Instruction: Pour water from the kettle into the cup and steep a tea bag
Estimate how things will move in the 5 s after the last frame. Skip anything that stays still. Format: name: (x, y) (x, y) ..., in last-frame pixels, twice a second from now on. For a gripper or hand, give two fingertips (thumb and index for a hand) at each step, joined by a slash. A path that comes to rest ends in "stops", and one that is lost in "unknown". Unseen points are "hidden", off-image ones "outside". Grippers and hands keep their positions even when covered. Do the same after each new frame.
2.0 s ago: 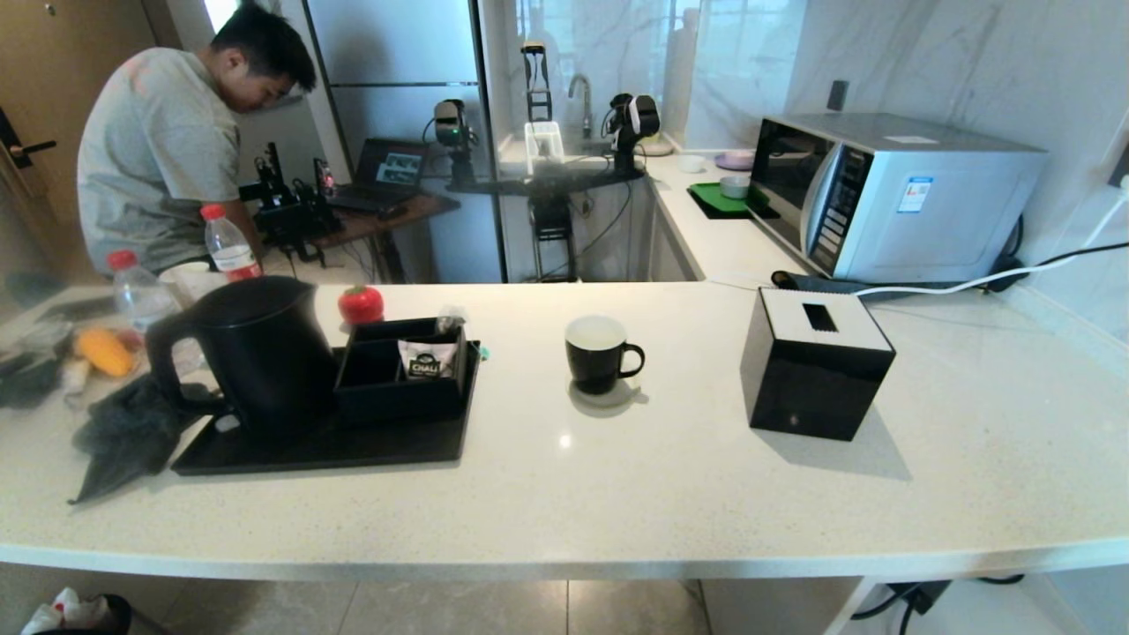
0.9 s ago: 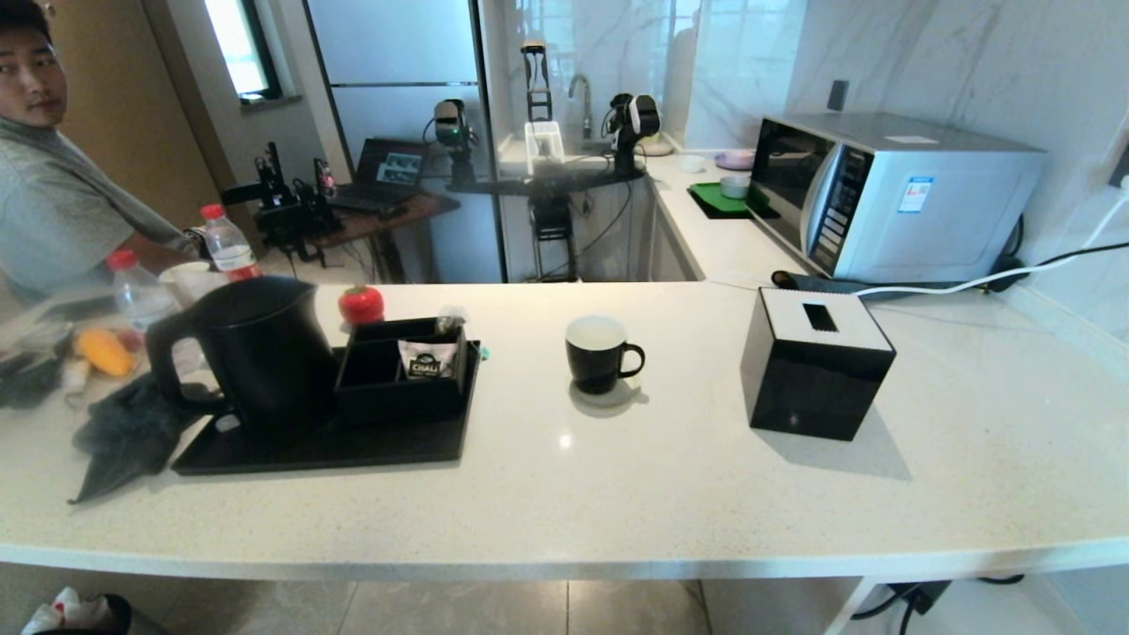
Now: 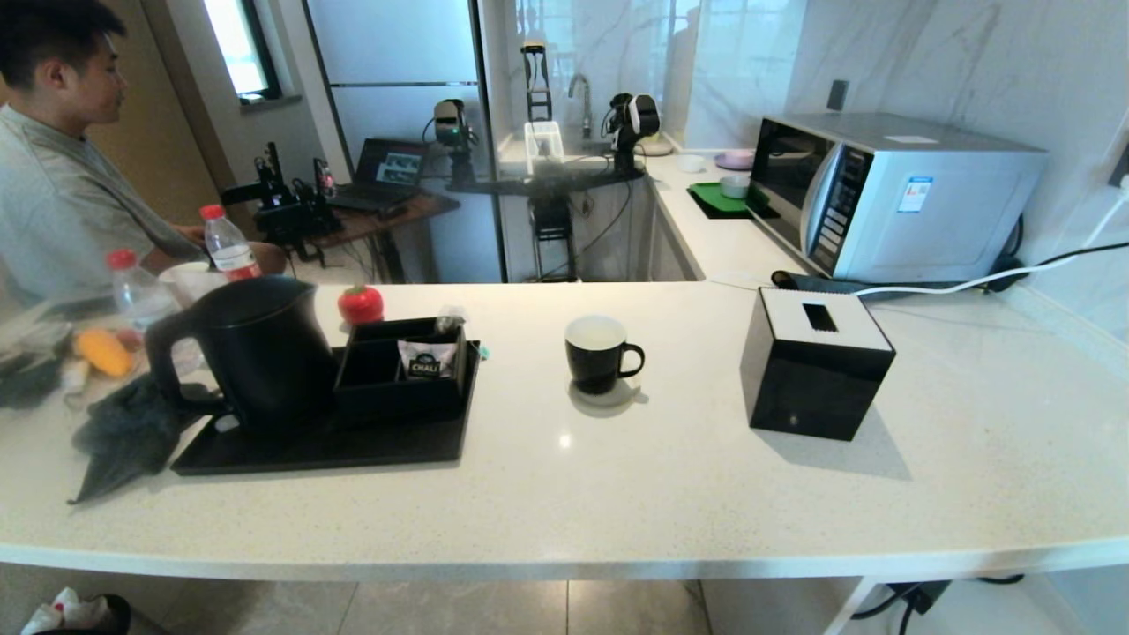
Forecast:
hand on the right: (277, 252)/(286, 263) (298, 259)/(311, 271) (301, 256)/(314, 267) (299, 243)/(312, 253) (302, 218)/(316, 227) (319, 177)/(332, 186) (325, 168)/(337, 176) (326, 169)/(339, 176) (326, 162)/(337, 168) (333, 130)/(346, 132) (352, 116)/(368, 123)
hand on the left: (201, 229)/(212, 236) (282, 198)/(294, 203) (286, 197)/(298, 204) (285, 198)/(297, 205) (282, 196)/(294, 203) (277, 192)/(289, 199) (277, 192)/(289, 199) (277, 192)/(289, 199) (277, 192)/(289, 199) (289, 195)/(301, 202) (303, 198)/(315, 206)
robot's left gripper: outside outside/(93, 403) (8, 417)/(120, 387) (38, 405)/(148, 376) (82, 391)/(186, 365) (98, 379)/(200, 354) (115, 357)/(211, 334) (122, 337)/(215, 316) (133, 330)/(223, 314) (134, 333)/(220, 322) (131, 314)/(217, 305)

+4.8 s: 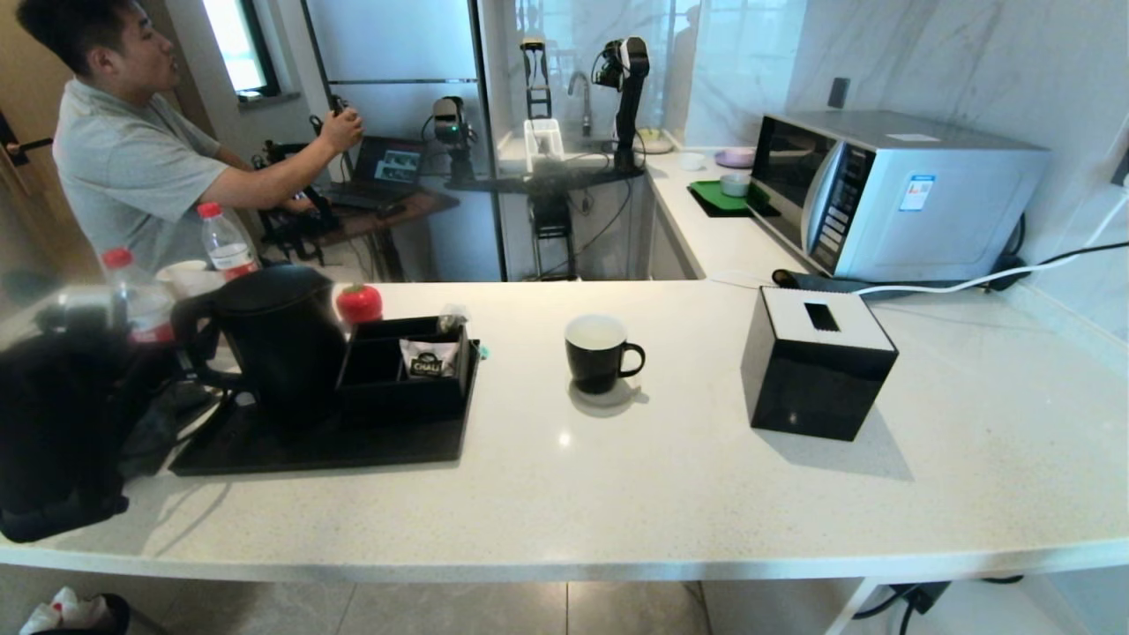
black electric kettle: (273, 344) (275, 344) (279, 342) (273, 340) (270, 340) (266, 340) (254, 339) (242, 329) (249, 336) (259, 342) (265, 345)
hand on the right: (344, 113)/(358, 115) (364, 120)/(383, 135) (386, 131)/(406, 146) (386, 118)/(408, 130) (388, 115)/(409, 125) (390, 115)/(413, 125) (389, 115)/(412, 125) (386, 115)/(407, 125) (376, 115)/(396, 123) (360, 123)/(380, 134) (355, 144)/(378, 151)
robot's left gripper: (128, 322)/(215, 311) (141, 304)/(225, 301) (144, 294)/(226, 292) (168, 295)/(205, 295) (178, 296)/(197, 296) (169, 285)/(189, 285) (150, 289)/(171, 288) (132, 278)/(155, 276) (140, 287)/(161, 284) (164, 300)/(184, 297) (175, 310)/(194, 308)

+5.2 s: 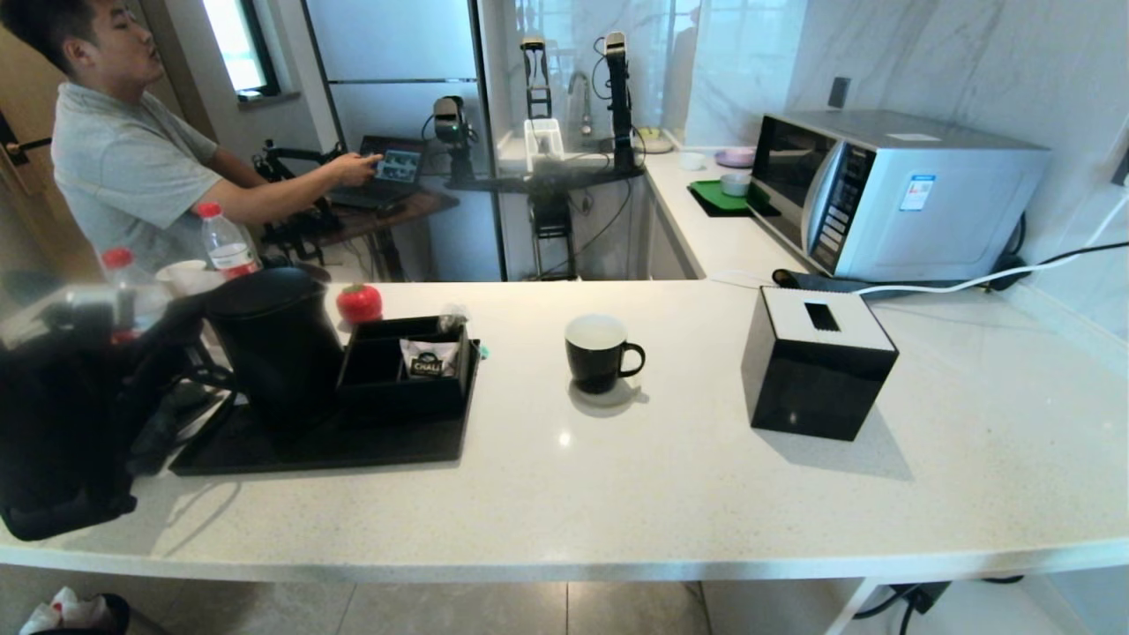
hand on the right: (356, 153)/(381, 157) (360, 152)/(374, 154) (364, 156)/(384, 158) (369, 157)/(391, 156) (372, 160)/(393, 158) (374, 161)/(395, 160) (374, 161)/(395, 162) (367, 159)/(387, 161) (357, 145)/(376, 151) (354, 135)/(373, 142) (353, 127)/(373, 133)
robot's left gripper: (177, 314)/(197, 311) (177, 327)/(207, 322) (161, 334)/(223, 325) (157, 328)/(230, 319) (154, 319)/(229, 311) (153, 318)/(230, 311) (156, 311)/(233, 306) (157, 307)/(235, 302) (170, 307)/(225, 303) (191, 303)/(208, 302) (196, 300)/(213, 299)

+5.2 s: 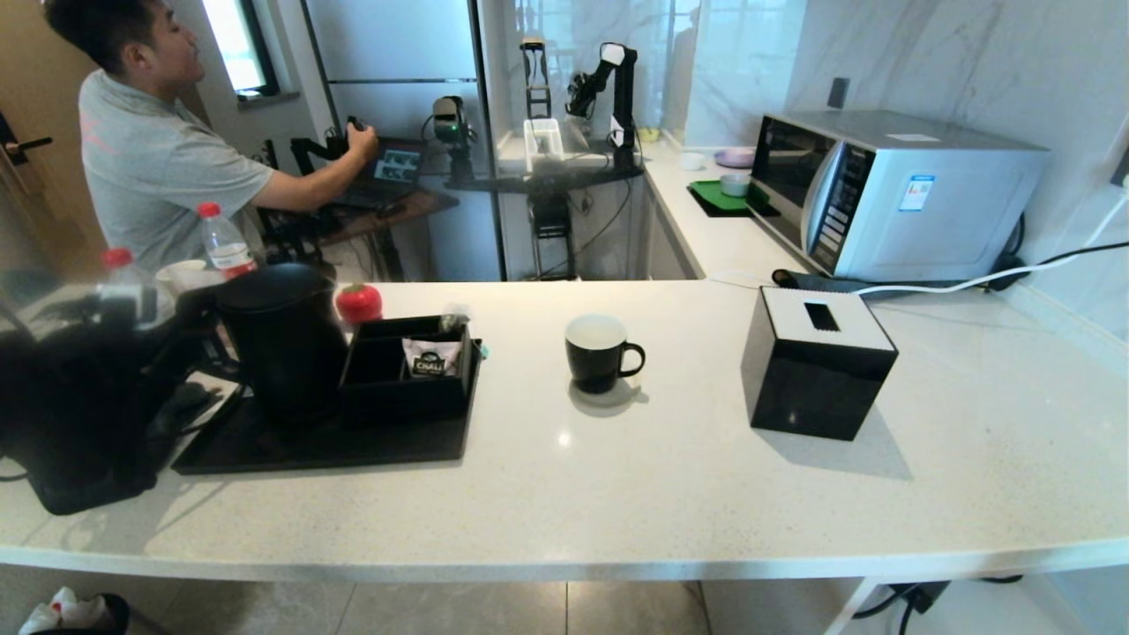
black electric kettle: (275, 340) (260, 335) (244, 329) (228, 328) (231, 332) (259, 326) (309, 307) (366, 294) (395, 297) (424, 300) (445, 303)
white plate: (575, 141) (575, 141) (575, 141) (580, 138) (585, 123) (583, 108) (582, 102) (586, 101) (593, 107) (600, 113) (607, 120)
hand on the right: (353, 123)/(372, 129) (355, 121)/(374, 127) (356, 122)/(376, 128) (355, 125)/(374, 134) (362, 135)/(377, 150) (366, 134)/(380, 151) (360, 123)/(378, 138) (360, 128)/(377, 144) stops
robot's left gripper: (193, 297)/(210, 296) (181, 290)/(199, 289) (150, 278)/(170, 276) (122, 277)/(143, 274) (100, 266)/(123, 264) (132, 250)/(156, 250) (191, 221)/(214, 221) (273, 197)/(297, 198) (324, 198)/(347, 200) (345, 215)/(367, 218) (366, 219)/(387, 223)

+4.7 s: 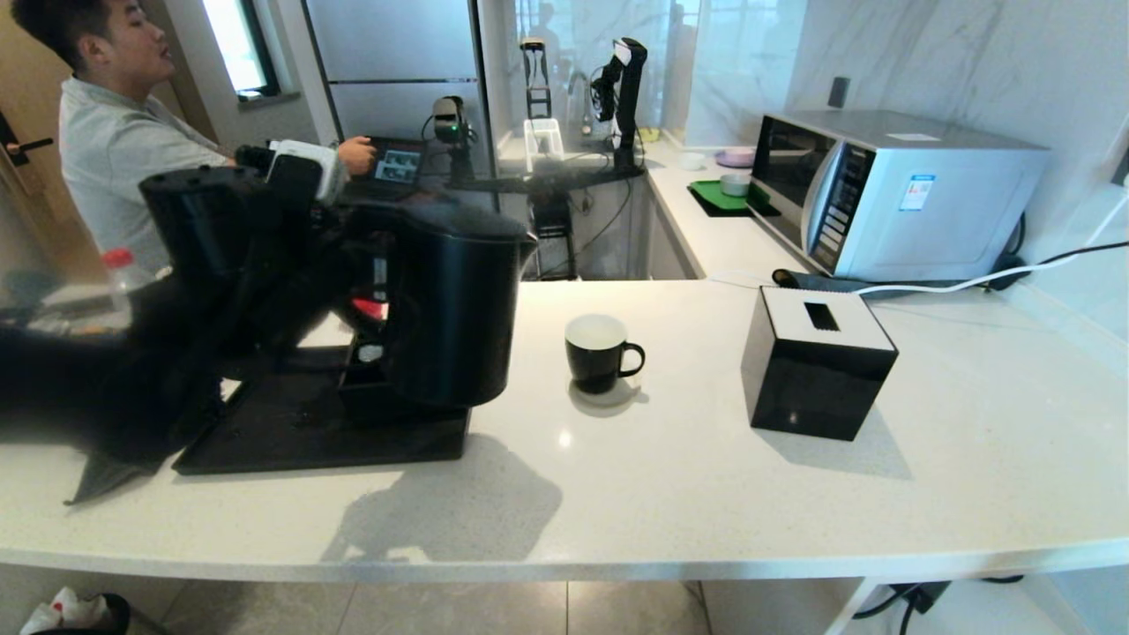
black electric kettle: (437, 302) (452, 305) (466, 308) (480, 311) (483, 315) (486, 320) (490, 323) (494, 324) stops
white plate: (603, 116) (609, 123) (615, 130) (621, 135) (620, 130) (620, 125) (619, 121) (618, 118) stops
hand on the right: (358, 139)/(374, 148) (361, 142)/(378, 149) (363, 144)/(381, 149) (364, 146)/(384, 150) (351, 139)/(370, 144) (338, 132)/(357, 138) (329, 127)/(349, 134) (334, 126)/(355, 132) (339, 125)/(361, 131) (355, 124)/(376, 127) (378, 122)/(396, 121)
hand on the left: outside outside outside outside outside outside (196, 62)/(207, 55) (228, 96)/(243, 94) (260, 129)/(279, 134) (281, 139)/(299, 146) (293, 133)/(309, 139)
robot's left gripper: (353, 218)/(374, 222) (374, 223)/(395, 227) (392, 230)/(412, 235) (413, 228)/(432, 233) (426, 237)/(445, 244) (428, 237)/(446, 245) (428, 244)/(445, 252) (436, 241)/(453, 249) stops

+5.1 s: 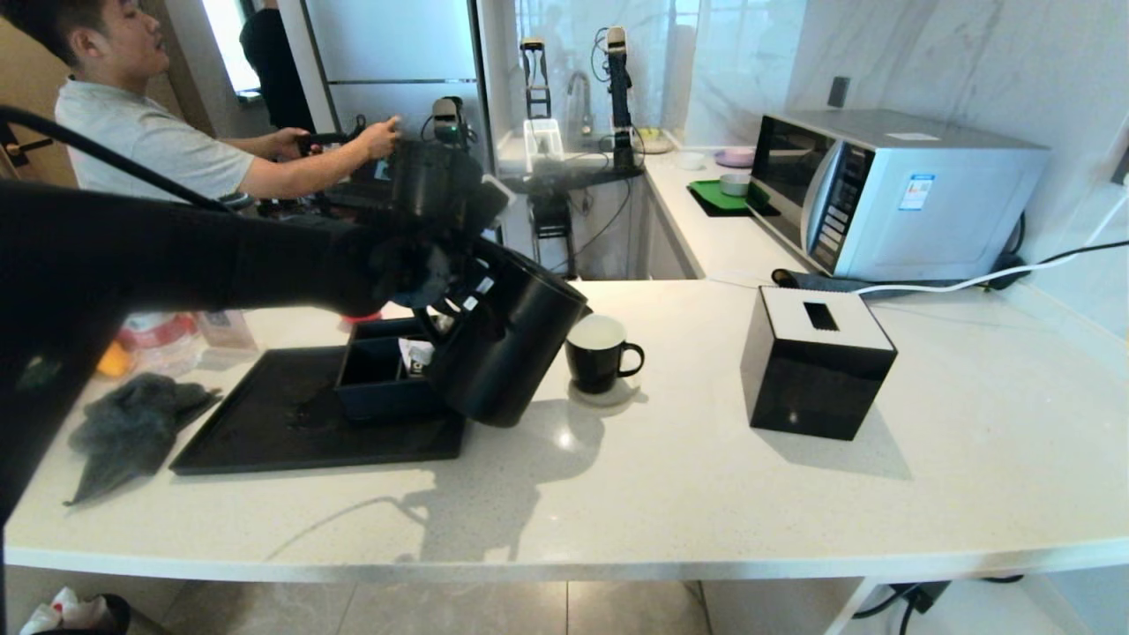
white plate: (614, 111) (627, 118) (642, 125) (649, 135) stops
hand on the right: (381, 122)/(399, 120) (395, 124)/(413, 122) (408, 125)/(423, 122) (414, 127)/(428, 123) stops
hand on the left: (295, 132)/(310, 138) (308, 136)/(324, 141) (320, 140)/(336, 145) (326, 143)/(340, 150) stops
robot's left gripper: (442, 243)/(457, 254) (438, 243)/(453, 254) (434, 242)/(449, 252) (442, 236)/(456, 247) (455, 228)/(469, 239) (470, 222)/(484, 233) (475, 226)/(488, 238) (472, 228)/(484, 240) (469, 228)/(481, 241) stops

